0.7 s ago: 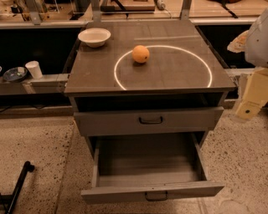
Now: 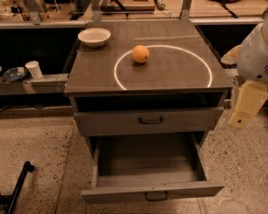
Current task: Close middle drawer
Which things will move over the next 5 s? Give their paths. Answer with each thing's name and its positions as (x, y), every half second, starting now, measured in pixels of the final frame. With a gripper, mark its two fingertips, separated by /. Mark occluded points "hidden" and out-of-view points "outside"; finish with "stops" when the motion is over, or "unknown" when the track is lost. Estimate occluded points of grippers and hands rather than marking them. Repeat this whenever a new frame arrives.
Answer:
robot gripper: (222, 61)/(232, 126) (213, 90)/(220, 150) (205, 118)/(209, 175) (196, 141)/(199, 194) (189, 150)/(192, 203) (186, 159)/(188, 210) (187, 167)/(187, 209) (186, 181)/(186, 208) (185, 194)/(185, 208) (183, 204)/(184, 207) (182, 204)/(183, 207)

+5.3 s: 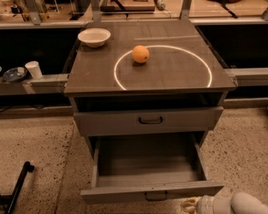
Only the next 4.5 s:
grey drawer with black handle: (150, 168) (150, 168) (150, 167) (149, 164) (149, 157) (148, 150) (147, 145) (147, 144) (147, 144) (147, 139)
robot gripper: (181, 204)/(182, 207) (176, 201)/(176, 204) (171, 196)/(170, 200) (166, 191)/(165, 194) (162, 181)/(161, 184) (159, 171)/(159, 174) (158, 164)/(157, 166) (157, 161)/(155, 164) (159, 158)/(155, 165) (164, 149)/(153, 183)

